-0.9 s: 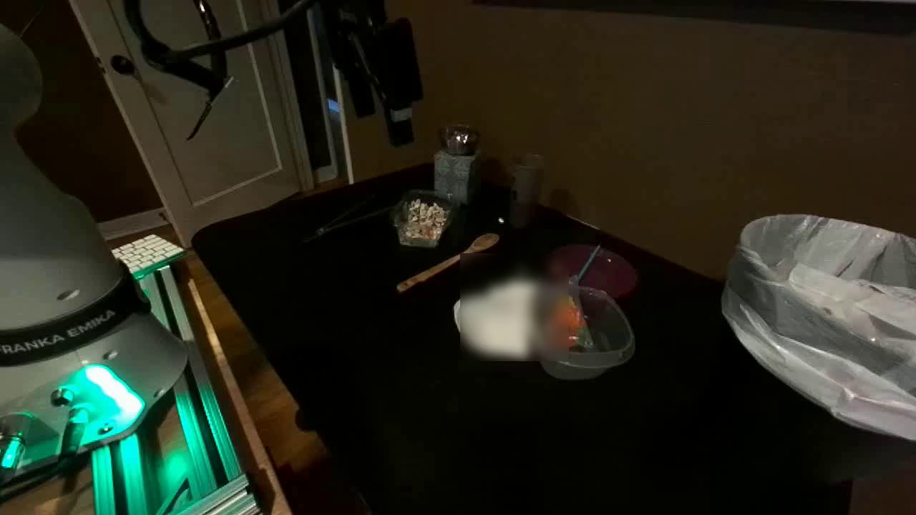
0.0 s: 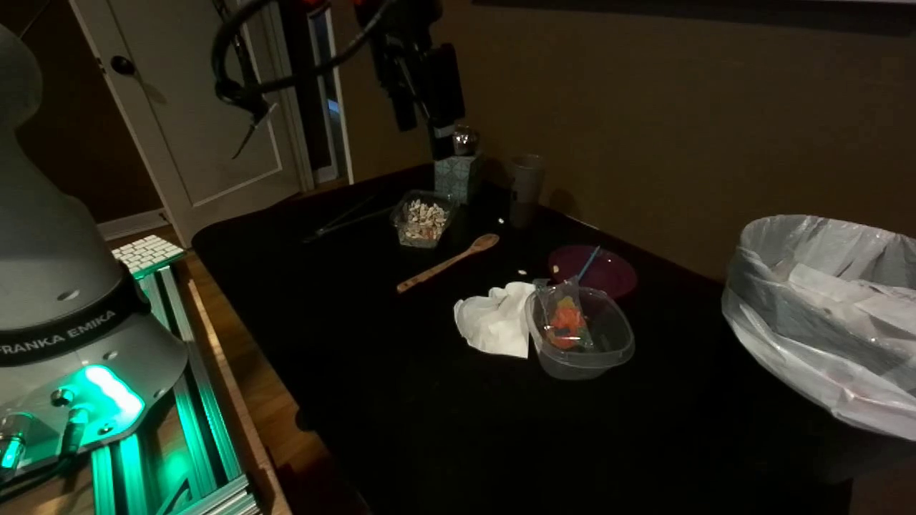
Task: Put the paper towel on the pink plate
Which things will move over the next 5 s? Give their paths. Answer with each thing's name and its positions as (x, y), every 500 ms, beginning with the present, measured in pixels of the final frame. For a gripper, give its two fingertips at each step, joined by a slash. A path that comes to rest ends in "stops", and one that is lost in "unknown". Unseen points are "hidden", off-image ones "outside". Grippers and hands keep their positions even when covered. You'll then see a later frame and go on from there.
white paper towel: (497, 319) (497, 319) (497, 319) (497, 319) (497, 319) (497, 319) (497, 319) (495, 323) (496, 324) (492, 318) (491, 296)
gripper: (444, 157)/(410, 131) (474, 201)/(442, 172) (479, 199)/(445, 171) (490, 237)/(459, 207) (478, 269)/(448, 237) (482, 277)/(454, 244) (490, 299)/(461, 269) (504, 325)/(476, 296) (501, 326)/(483, 308) (494, 316)/(492, 313) (484, 295)/(483, 293)

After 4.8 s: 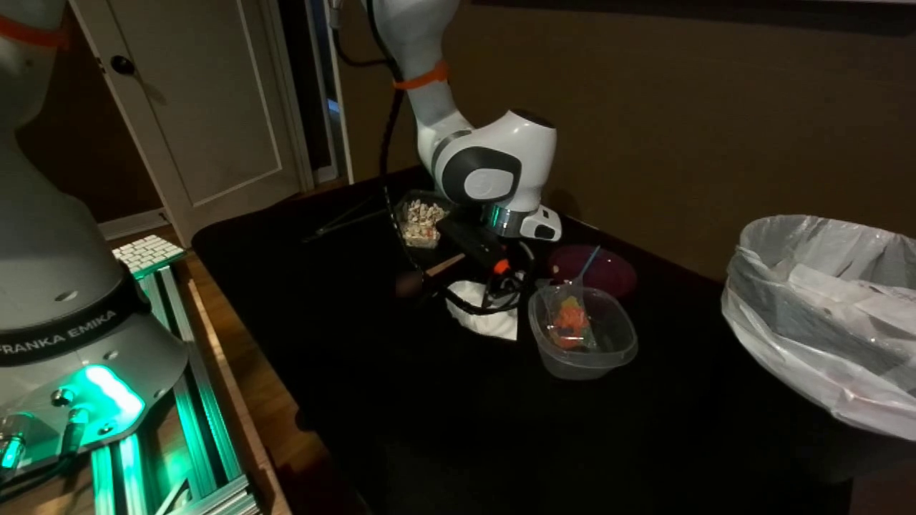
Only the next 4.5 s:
white paper towel: (485, 309) (500, 276) (514, 242) (542, 218) (592, 190) (622, 176) (616, 195) (610, 248) (608, 255) (606, 262)
gripper: (486, 306)/(485, 304) (493, 270)/(492, 269) (519, 223)/(517, 222) (529, 219)/(527, 218) (604, 181)/(603, 181) (624, 171)/(622, 170) (617, 195)/(615, 194) (607, 244)/(606, 243) (611, 244)/(601, 234) (632, 210)/(602, 189)

